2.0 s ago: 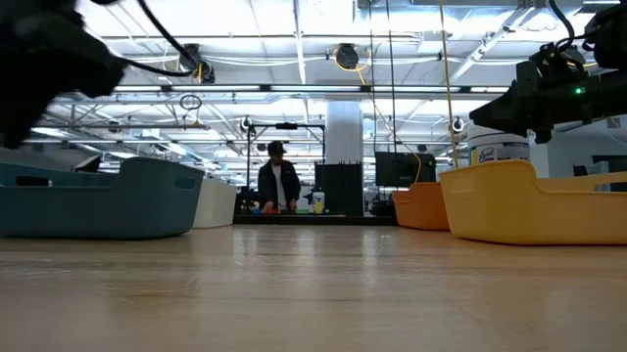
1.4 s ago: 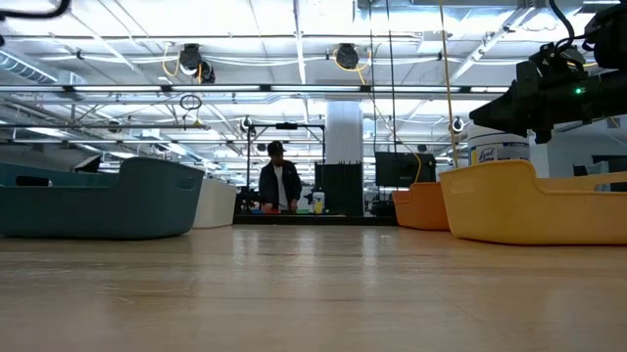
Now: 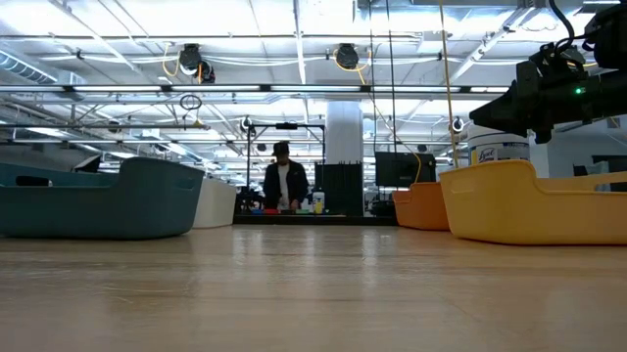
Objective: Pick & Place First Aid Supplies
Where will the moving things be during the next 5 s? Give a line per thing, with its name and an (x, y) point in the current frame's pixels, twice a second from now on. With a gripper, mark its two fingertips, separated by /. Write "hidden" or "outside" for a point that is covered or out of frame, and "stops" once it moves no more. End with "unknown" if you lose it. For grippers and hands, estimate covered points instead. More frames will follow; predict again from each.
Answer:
robot's left gripper: outside outside outside outside outside (86, 102)/(86, 102) (123, 149)/(123, 149) (116, 195)/(115, 195) (131, 180)/(125, 175) (189, 138)/(196, 121) (191, 111)/(197, 101)

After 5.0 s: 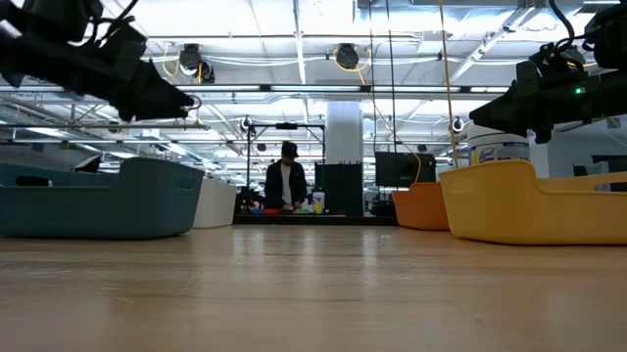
robot's left gripper: (191, 111)/(197, 101) (170, 124)/(179, 113) (163, 121)/(171, 109) (162, 118)/(170, 106) stops

